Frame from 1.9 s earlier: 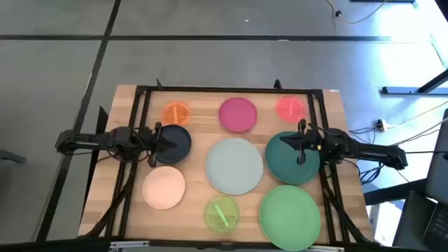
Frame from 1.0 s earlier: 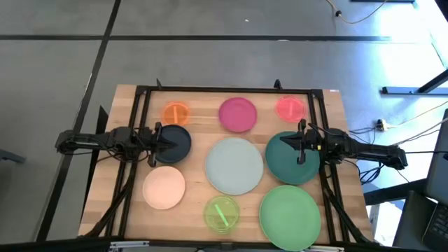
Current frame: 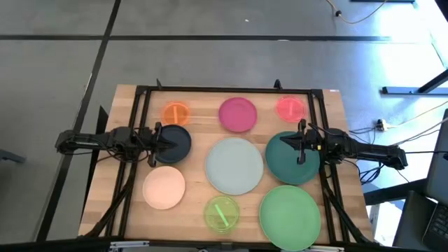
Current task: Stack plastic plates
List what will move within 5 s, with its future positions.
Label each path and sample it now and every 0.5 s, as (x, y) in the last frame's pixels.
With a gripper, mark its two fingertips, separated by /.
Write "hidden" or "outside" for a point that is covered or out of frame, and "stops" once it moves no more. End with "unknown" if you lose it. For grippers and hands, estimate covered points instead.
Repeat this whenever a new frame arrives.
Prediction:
large light green plate: (290, 218) (290, 218) (290, 218) (290, 218) (290, 218) (290, 218) (290, 218) (290, 218) (290, 219) (284, 222) (270, 210)
robot's left gripper: (177, 145)/(177, 145) (173, 129)/(173, 129) (169, 122)/(169, 122) (163, 122)/(163, 122) (167, 124)/(167, 124) (167, 123)/(167, 123) (171, 120)/(171, 120) stops
robot's right gripper: (280, 139)/(280, 139) (281, 138)/(281, 138) (282, 134)/(282, 134) (277, 134)/(277, 134) (268, 155)/(268, 154) (266, 174)/(266, 174) (269, 191)/(268, 183) (272, 195)/(271, 187) (273, 194)/(272, 190) (274, 194)/(274, 193) (268, 186)/(268, 186)

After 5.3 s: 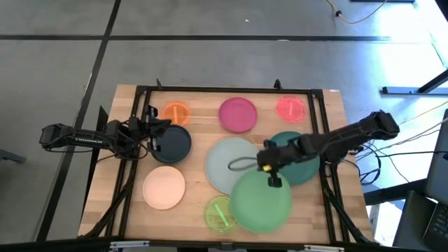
large light green plate: (261, 200) (241, 168) (236, 163) (234, 165) (234, 165) (234, 165) (234, 165) (234, 165) (230, 165) (227, 165) (225, 165)
large teal plate: (293, 157) (293, 157) (293, 157) (293, 157) (293, 157) (293, 157) (291, 158) (290, 159) (286, 161) (279, 162) (264, 159)
robot's right gripper: (258, 169)/(258, 169) (245, 138)/(245, 137) (242, 140)/(242, 140) (241, 140)/(241, 140) (246, 140)/(248, 133) (275, 138)/(277, 131) (283, 136)/(285, 130) (284, 138)/(284, 133) (285, 138)/(285, 137) (283, 135)/(283, 135) (273, 136)/(273, 136)

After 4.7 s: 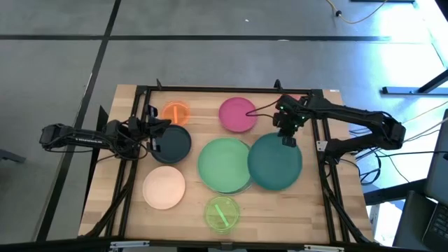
large teal plate: (274, 161) (256, 157) (234, 152) (229, 163) stops
magenta plate: (238, 115) (238, 115) (238, 115) (238, 115) (238, 115) (238, 115) (238, 115) (239, 115) (241, 115) (241, 120) (241, 125)
robot's right gripper: (279, 136)/(279, 136) (264, 130)/(264, 130) (244, 131)/(244, 131) (239, 139)/(239, 139) (240, 139)/(241, 135) (255, 113)/(259, 108) (253, 108)/(257, 105) (254, 109)/(255, 108) (254, 104)/(254, 104) (258, 93)/(258, 93) (258, 98)/(258, 98)

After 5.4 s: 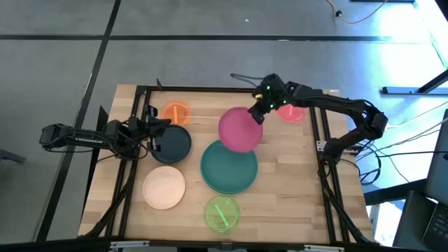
magenta plate: (241, 130) (235, 149) (229, 166) stops
robot's left gripper: (171, 120)/(171, 120) (171, 120)/(171, 120) (171, 120)/(171, 120) (171, 120)/(171, 120) (180, 122)/(180, 122) (201, 132)/(201, 132) (198, 145)/(198, 145) (198, 141)/(199, 143) (187, 145)/(189, 149) (185, 155)/(187, 159) (184, 156)/(186, 160)
robot's right gripper: (249, 112)/(249, 112) (239, 130)/(239, 130) (232, 146)/(232, 146) (230, 148)/(230, 147) (232, 146)/(231, 140) (249, 141)/(248, 134) (257, 149)/(255, 142) (256, 152)/(255, 144) (256, 147)/(255, 140) stops

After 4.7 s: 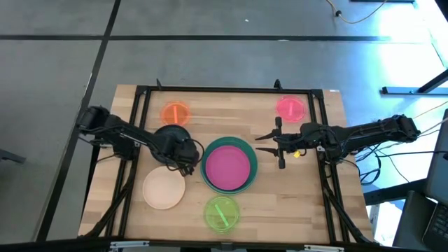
dark navy plate: (171, 144) (171, 144) (174, 141) (185, 137) (215, 154) (227, 165) stops
robot's left gripper: (184, 155)/(186, 159) (183, 156)/(185, 160) (184, 158)/(184, 158) (192, 156)/(192, 156) (214, 174)/(214, 174) (220, 183)/(220, 184) (220, 181)/(219, 185) (200, 173)/(199, 179) (179, 163)/(179, 168) (174, 166)/(174, 171) (173, 170)/(173, 173)

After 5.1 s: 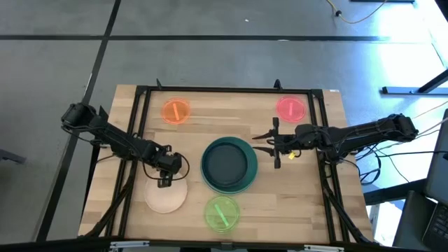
pale peach plate: (166, 191) (174, 195) (190, 195) (218, 173) (224, 167) stops
robot's left gripper: (173, 170)/(173, 172) (176, 175)/(176, 175) (191, 171)/(191, 171) (210, 152)/(210, 152) (215, 147)/(215, 148) (211, 144)/(213, 147) (193, 126)/(195, 130) (188, 125)/(188, 129) (180, 123)/(181, 126) stops

